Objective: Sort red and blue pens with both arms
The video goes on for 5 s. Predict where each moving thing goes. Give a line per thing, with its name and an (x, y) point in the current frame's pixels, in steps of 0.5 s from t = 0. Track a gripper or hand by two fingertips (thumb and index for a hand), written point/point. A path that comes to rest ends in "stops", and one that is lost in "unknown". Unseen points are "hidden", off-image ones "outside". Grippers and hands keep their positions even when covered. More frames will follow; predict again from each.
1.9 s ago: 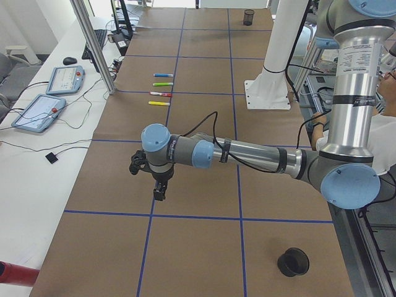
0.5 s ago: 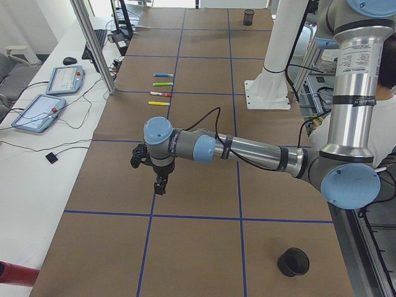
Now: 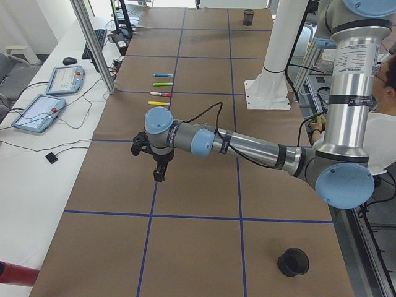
hand on the right: outside outside outside (321, 118)/(318, 114) (340, 112)/(343, 113) (361, 107)/(368, 112) (369, 104)/(379, 113) (367, 105)/(376, 114) (366, 104)/(375, 113) (357, 106)/(364, 112) (339, 111)/(342, 113)
robot's left gripper: (161, 180)/(169, 161) (158, 151)/(166, 136) (157, 128)/(165, 115) (155, 108)/(162, 98) (151, 98)/(158, 89) (147, 96)/(154, 88) (149, 96)/(155, 89) (151, 96)/(156, 90) (150, 96)/(154, 90) stops

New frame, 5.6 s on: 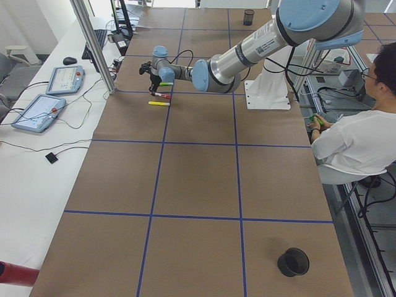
red and white pen: (161, 95) (162, 93) (163, 92) (163, 119) (178, 156) (194, 193) (215, 225) (256, 243) (276, 252) (294, 260) (298, 263)
robot's left gripper: (153, 96)/(154, 95) (150, 87)/(151, 85) (153, 94)/(154, 92) (153, 119)/(153, 116) (160, 158)/(160, 155) (178, 195)/(178, 191) (209, 233)/(209, 228) (247, 249)/(246, 244) (276, 262)/(274, 257) (290, 267)/(288, 261) (296, 268)/(293, 263)
robot's right gripper: (198, 8)/(198, 4) (197, 8)/(197, 3) (195, 8)/(195, 3) (195, 8)/(195, 3) (194, 8)/(194, 3) (194, 8)/(193, 3) (192, 8)/(192, 3) (190, 11)/(190, 6) (190, 13)/(190, 8) stops

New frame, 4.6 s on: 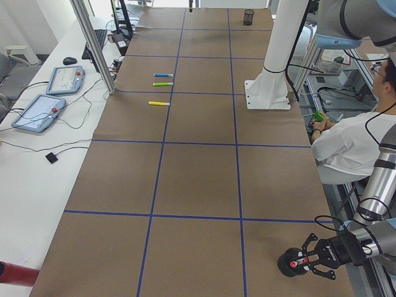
robot's left gripper: (294, 267)/(291, 262) (292, 269)/(290, 263) (288, 269)/(286, 263) (288, 266)/(286, 260) (289, 263)/(287, 258) (291, 264)/(288, 254) (299, 273)/(288, 243) (279, 268)/(273, 238) (227, 248)/(225, 220) (177, 221)/(176, 194) (147, 184)/(147, 162)
robot's right gripper: (190, 14)/(191, 9) (190, 15)/(190, 10) (190, 16)/(190, 11) (190, 16)/(190, 11) (190, 16)/(191, 11) (190, 16)/(191, 11) (190, 16)/(191, 12) (189, 16)/(190, 11) (187, 16)/(187, 11) (183, 23)/(184, 18) (181, 40)/(183, 36)

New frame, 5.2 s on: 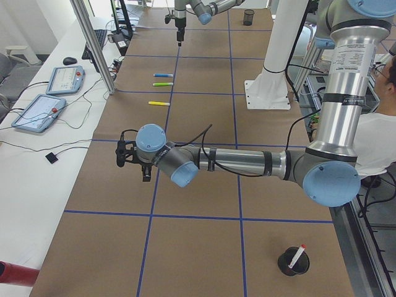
blue pen: (163, 75) (163, 75) (163, 75) (163, 75) (163, 75) (163, 72) (162, 68) (162, 61) (167, 45) (175, 29) (189, 14)
robot's left gripper: (145, 176)/(145, 155) (139, 169)/(141, 149) (139, 169)/(143, 150) (139, 175)/(145, 157) (136, 176)/(143, 157) (135, 176)/(142, 157) (135, 175)/(141, 156) (134, 173)/(141, 154) stops
robot's right gripper: (179, 48)/(181, 43) (168, 62)/(171, 56) (161, 74)/(164, 67) (159, 79)/(162, 72) (158, 79)/(161, 73) (158, 79)/(159, 76) (157, 77)/(157, 75) (157, 61)/(158, 60) (165, 45)/(165, 44) (169, 33)/(169, 31) (181, 19)/(181, 18)

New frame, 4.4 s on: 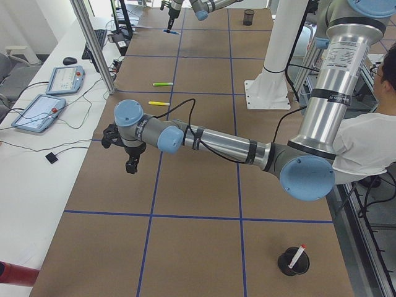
blue pen: (171, 32) (186, 18) (200, 4) (220, 0) (236, 0) (244, 1) (246, 2) (246, 1) (246, 2) (247, 4) (248, 6)
robot's right gripper: (167, 35)/(167, 34) (177, 23)/(177, 22) (197, 4)/(197, 4) outside outside outside (242, 1)/outside outside outside (242, 2)/(243, 1) (243, 3)/(244, 3)

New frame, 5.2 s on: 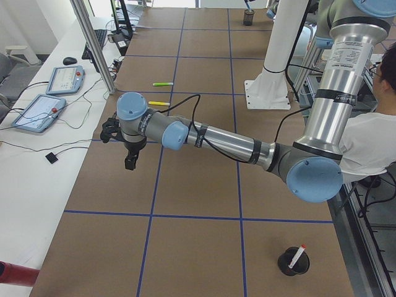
blue pen: (248, 6) (248, 12) (249, 16) stops
robot's left gripper: (132, 167)/(140, 148) (133, 165)/(140, 146) (134, 165)/(141, 145) (134, 166)/(141, 147) (132, 174)/(140, 155) (132, 189)/(141, 170) (138, 196)/(146, 176) (148, 200)/(155, 179) (156, 202)/(162, 181) (163, 201)/(169, 180) (165, 199)/(170, 178)
robot's right gripper: (243, 3)/(244, 3) (243, 4)/(244, 1) outside outside (195, 4)/(197, 1) (192, 11)/(192, 6) (196, 14)/(195, 9) stops

